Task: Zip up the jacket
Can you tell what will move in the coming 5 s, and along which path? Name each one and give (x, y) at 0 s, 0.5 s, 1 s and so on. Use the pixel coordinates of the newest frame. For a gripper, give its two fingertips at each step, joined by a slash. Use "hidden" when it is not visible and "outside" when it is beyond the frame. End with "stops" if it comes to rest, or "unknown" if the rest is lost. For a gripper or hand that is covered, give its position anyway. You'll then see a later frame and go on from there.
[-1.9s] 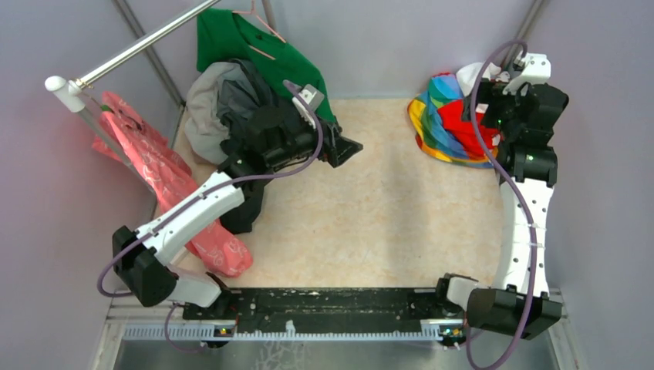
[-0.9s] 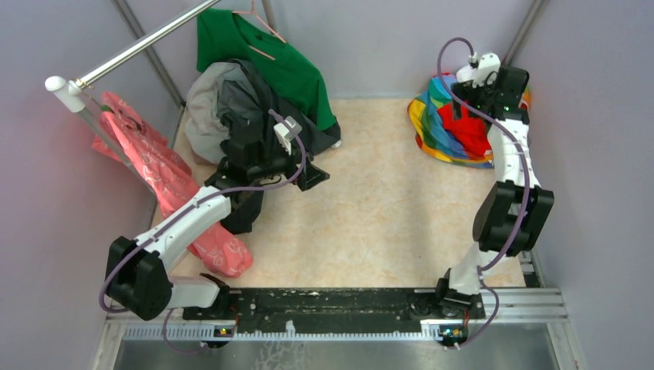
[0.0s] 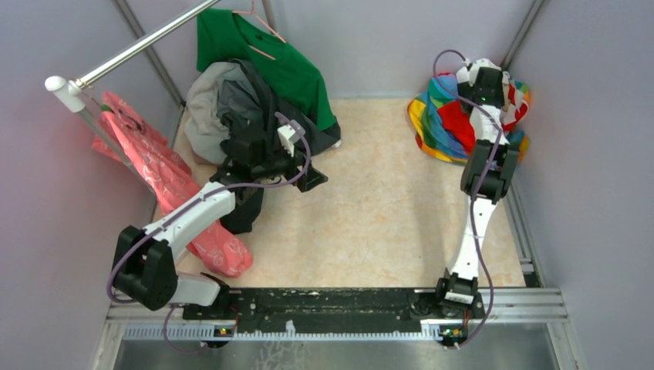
red, white and rainbow hooded jacket: (482, 110) (482, 109) (490, 60) (449, 109) (388, 212) (388, 215) (384, 215) (379, 215) (372, 215) (336, 213) (331, 215)
robot's left gripper: (312, 162)/(326, 177) (316, 166)/(328, 182) (315, 160)/(326, 179) (314, 162)/(323, 181) (320, 179)/(326, 193) (359, 216)/(378, 226) (391, 227)/(418, 235) (391, 239)/(394, 241) (361, 211)/(361, 211) (315, 208)/(315, 208) (306, 210)/(306, 210)
robot's right gripper: (471, 105)/(494, 100) (484, 98)/(485, 98) outside outside (381, 161)/(383, 161) (398, 156)/(416, 150) (412, 153)/(429, 148) (412, 153)/(429, 148) (408, 170)/(422, 159) (381, 211)/(383, 185) (359, 211)/(359, 195)

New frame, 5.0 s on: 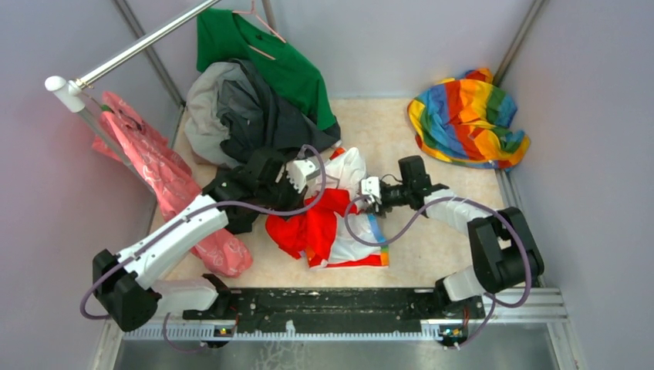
red, white and rainbow hooded jacket: (331, 215) (340, 202) (349, 191) (365, 196) stops
robot's left gripper: (306, 210)/(306, 210) (301, 182)/(301, 182) (307, 140)/(307, 140) (344, 136)/(344, 136) (325, 131)/(344, 138) (309, 169)/(327, 179) (316, 184)/(333, 193) (323, 175)/(338, 171) (334, 170)/(343, 167) (335, 161)/(335, 161) (331, 161)/(331, 161)
robot's right gripper: (359, 210)/(359, 195) (367, 156)/(367, 155) (386, 149)/(386, 149) (388, 161)/(388, 161) (393, 157)/(395, 156) (392, 169)/(402, 161) (385, 201)/(389, 181) (380, 179)/(384, 161) stops

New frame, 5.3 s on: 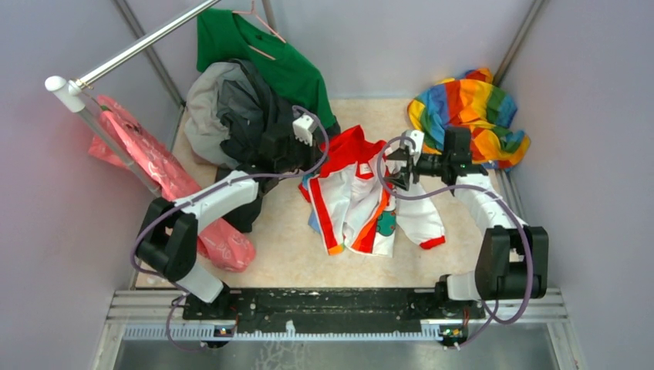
red, white and rainbow hooded jacket: (367, 193) (366, 194) (365, 195) (365, 195) (364, 193) (364, 193) (359, 187) (348, 173) (343, 168) (350, 188) (347, 203)
robot's left gripper: (329, 158)/(329, 158) (328, 157)/(328, 157) (326, 165)/(326, 165) (316, 164)/(326, 172) (303, 169)/(320, 180) (309, 180)/(324, 187) (327, 179)/(328, 179) (300, 129)/(300, 129) (291, 102)/(291, 102) (331, 84)/(331, 84) (331, 126)/(331, 126)
robot's right gripper: (380, 177)/(384, 158) (364, 148)/(370, 127) (345, 137)/(348, 125) (344, 135)/(344, 135) (345, 130)/(345, 129) (344, 130)/(344, 130) (346, 132)/(346, 131) (363, 99)/(363, 99) (390, 87)/(390, 86) (365, 90)/(365, 90) (371, 126)/(371, 126)

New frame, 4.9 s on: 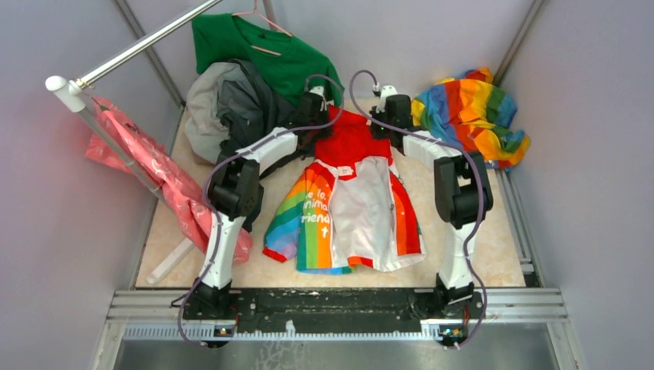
robot's left gripper: (331, 129)/(331, 129) (316, 117)/(337, 117) (333, 173)/(342, 178) (343, 203)/(350, 210) (352, 209)/(360, 215) (358, 211)/(368, 218) (366, 206)/(376, 213) (374, 197)/(383, 205) (375, 197)/(383, 205) (371, 189)/(375, 194) (371, 196)/(375, 200)
robot's right gripper: (370, 129)/(370, 129) (377, 126)/(396, 117) (381, 180)/(392, 171) (390, 191)/(397, 186) (391, 187)/(397, 183) (392, 192)/(397, 188) (393, 193)/(394, 192) (391, 193)/(392, 193) (390, 191)/(396, 187) (389, 196)/(395, 192) (393, 194)/(393, 194)

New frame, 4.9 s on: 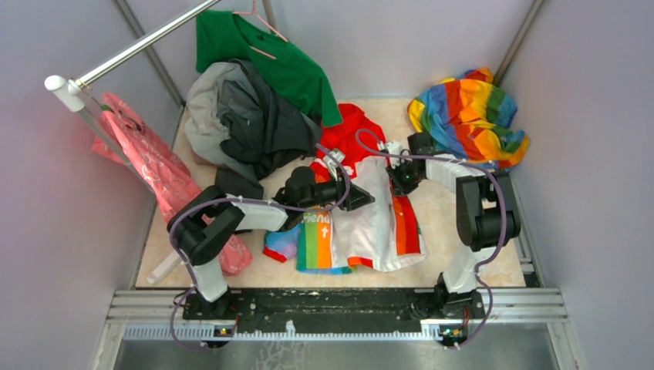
robot's left gripper: (370, 195)/(375, 199) (385, 204)/(388, 207) (379, 214)/(381, 214) (378, 213)/(380, 213) (378, 213)/(380, 214) (375, 210)/(380, 213) (381, 206)/(386, 213) (385, 204)/(390, 212) (386, 202)/(391, 209) (389, 201)/(394, 208) (393, 206)/(395, 209)

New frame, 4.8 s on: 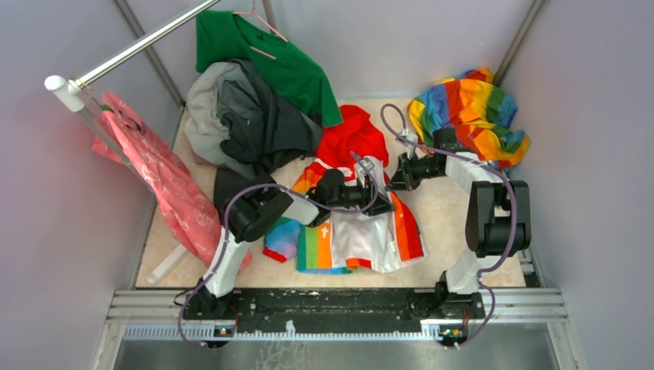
robot's left gripper: (392, 204)/(395, 208) (394, 208)/(395, 209) (393, 212)/(393, 213) (392, 217)/(392, 217) (392, 219)/(392, 219) (392, 219)/(393, 220) (393, 220)/(394, 224) (391, 223)/(392, 226) stops
robot's right gripper: (386, 188)/(386, 188) (386, 189)/(387, 188) (388, 187)/(392, 184) (388, 190)/(393, 186) (382, 193)/(387, 188) (383, 191)/(384, 190) (383, 186)/(383, 186) (382, 184)/(382, 184) (383, 184)/(383, 184) (384, 180)/(385, 180) (374, 182)/(374, 181)

